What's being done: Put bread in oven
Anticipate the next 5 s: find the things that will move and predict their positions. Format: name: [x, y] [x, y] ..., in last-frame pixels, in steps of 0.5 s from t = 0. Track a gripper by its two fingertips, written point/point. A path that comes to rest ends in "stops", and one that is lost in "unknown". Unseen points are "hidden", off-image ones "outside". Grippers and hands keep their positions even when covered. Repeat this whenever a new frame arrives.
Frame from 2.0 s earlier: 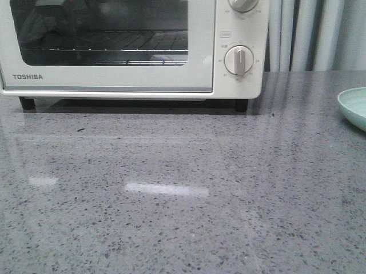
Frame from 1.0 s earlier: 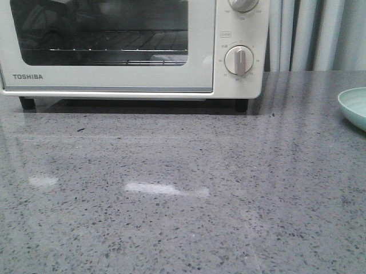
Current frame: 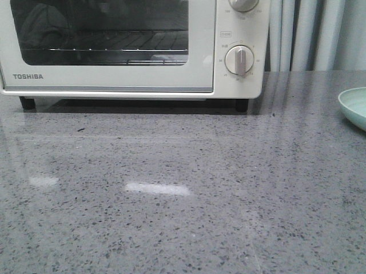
oven door with glass window: [107, 45] [107, 45] [107, 45] [107, 45] [107, 45] [107, 45] [105, 77] [103, 123] stops
golden croissant bread: hidden hidden hidden hidden hidden hidden hidden hidden hidden [365, 72] [302, 62]

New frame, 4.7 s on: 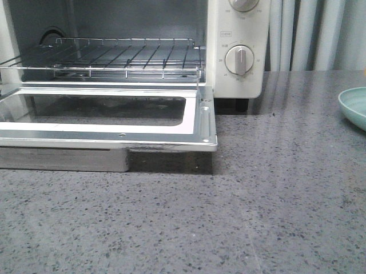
golden croissant bread: [365, 72] [260, 55] [168, 45] [132, 29] [123, 31] [125, 41] stops
right gripper: outside outside [180, 35]/[185, 28] [144, 21]/[154, 17] [125, 24]/[139, 19] [104, 38]/[137, 27] outside outside outside outside outside

